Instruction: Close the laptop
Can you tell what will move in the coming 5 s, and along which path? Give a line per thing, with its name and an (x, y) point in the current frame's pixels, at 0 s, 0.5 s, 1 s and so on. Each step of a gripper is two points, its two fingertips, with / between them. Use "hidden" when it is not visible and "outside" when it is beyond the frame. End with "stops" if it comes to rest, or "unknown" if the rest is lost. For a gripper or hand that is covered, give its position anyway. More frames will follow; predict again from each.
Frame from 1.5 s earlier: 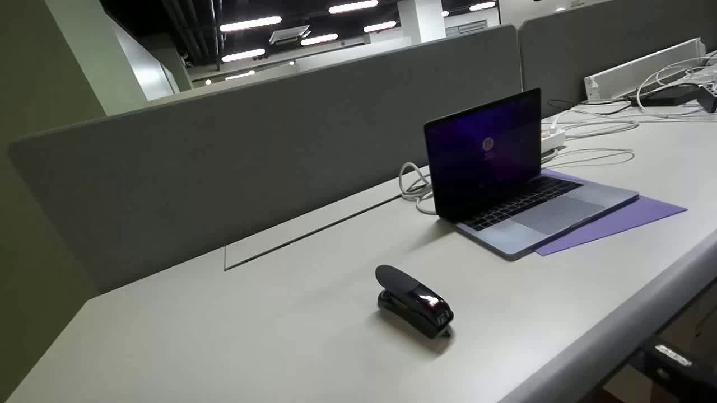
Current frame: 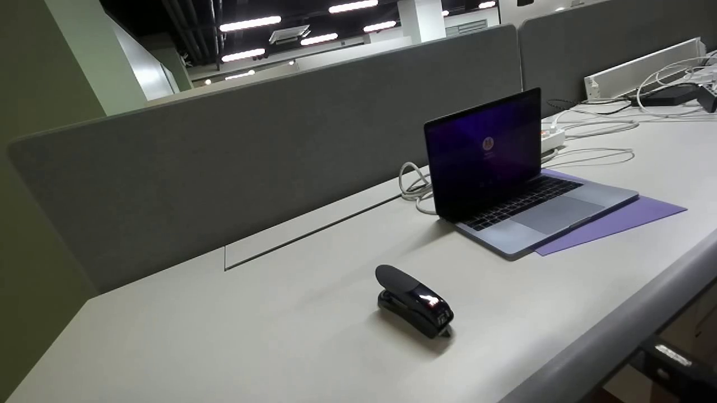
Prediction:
black two-finger gripper: outside outside outside (470, 41)/(509, 39) (466, 59)/(504, 54) (463, 76)/(500, 70) (463, 91)/(498, 83) (465, 103)/(498, 94) (466, 111)/(498, 101) (465, 115)/(498, 105) (465, 120)/(497, 110)

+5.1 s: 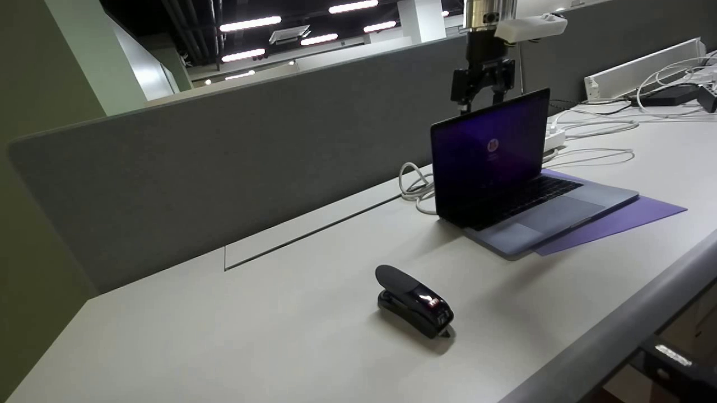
gray laptop with stickers: (519, 184) (524, 187) (530, 191) (534, 194) (534, 195) (536, 198) (537, 200) (538, 203) (539, 208) stops
black two-finger gripper: (465, 121)/(497, 111) (483, 131)/(519, 119) (502, 141)/(540, 127) (517, 148)/(558, 132) (525, 149)/(568, 131) (527, 157)/(568, 141) (528, 166)/(568, 150) (532, 176)/(571, 162) (546, 195)/(587, 182) (557, 208)/(597, 194) (565, 217)/(604, 200)

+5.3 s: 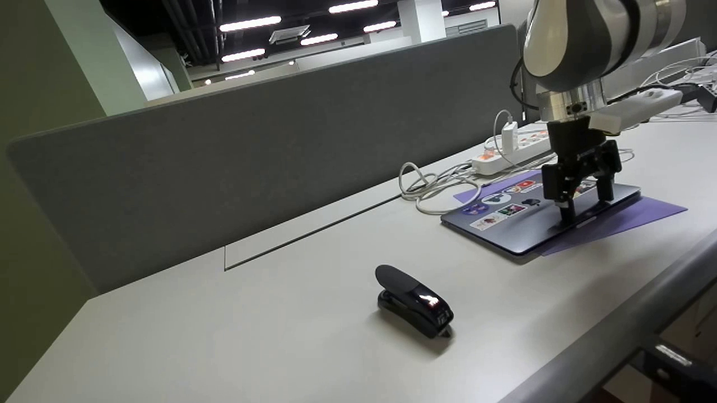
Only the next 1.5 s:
black two-finger gripper: (568, 219)/(606, 201) (571, 221)/(607, 201) (559, 209)/(599, 189) (546, 181)/(589, 163)

